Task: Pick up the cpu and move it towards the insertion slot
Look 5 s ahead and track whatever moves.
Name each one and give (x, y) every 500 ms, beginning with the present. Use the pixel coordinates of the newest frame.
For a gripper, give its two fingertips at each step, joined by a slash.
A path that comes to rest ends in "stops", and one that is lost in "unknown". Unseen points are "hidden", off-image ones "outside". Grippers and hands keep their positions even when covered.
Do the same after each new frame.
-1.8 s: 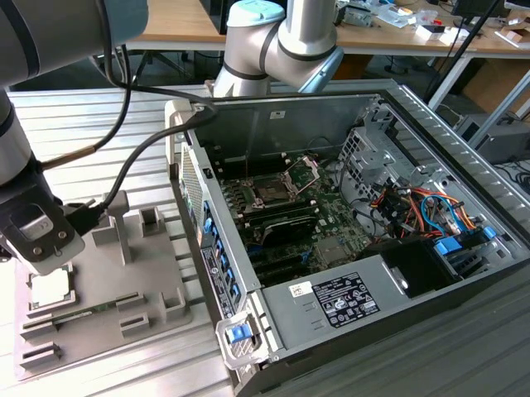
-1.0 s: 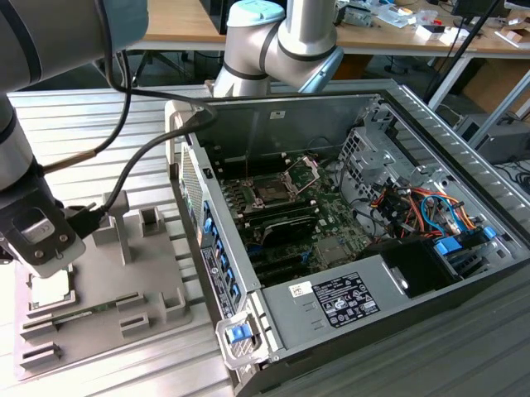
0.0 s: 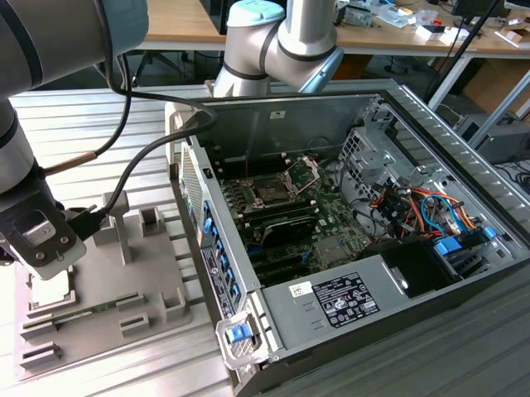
robot gripper: (40, 265)/(51, 261) (36, 266)/(55, 261) (33, 267)/(59, 260) (30, 269)/(63, 259) (27, 270)/(67, 259) (25, 271)/(69, 259) (23, 271)/(72, 258) (21, 272)/(74, 258) stops

